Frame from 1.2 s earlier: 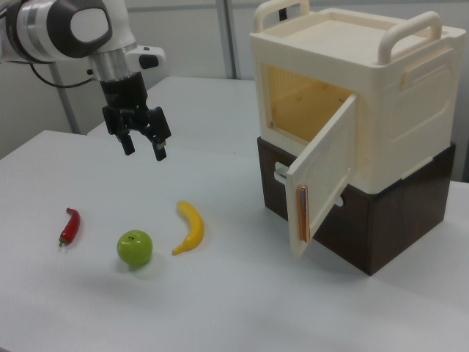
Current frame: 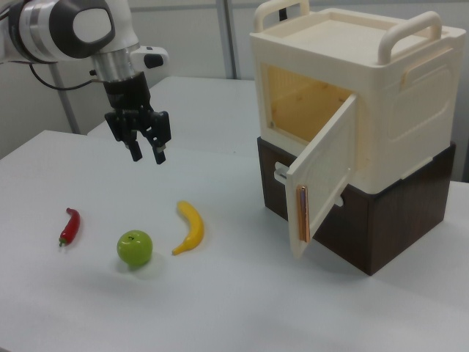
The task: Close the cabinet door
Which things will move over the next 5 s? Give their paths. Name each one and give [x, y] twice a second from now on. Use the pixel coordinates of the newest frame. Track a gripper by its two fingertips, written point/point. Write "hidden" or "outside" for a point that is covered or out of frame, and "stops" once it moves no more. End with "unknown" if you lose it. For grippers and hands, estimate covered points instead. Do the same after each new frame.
cream cabinet door with copper handle: [322, 175] [322, 175] [322, 175] [322, 175] [322, 175] [316, 169] [301, 156] [287, 143] [298, 128] [309, 117] [309, 117]
gripper: [162, 162]/[138, 159] [153, 163]/[153, 163] [185, 145]/[185, 145] [250, 110]/[249, 110] [310, 89]/[309, 89] [349, 118]/[349, 118] [336, 141]/[336, 141] [299, 128]/[299, 127] [274, 117]/[274, 117] [265, 115]/[265, 115] [222, 128]/[221, 128]

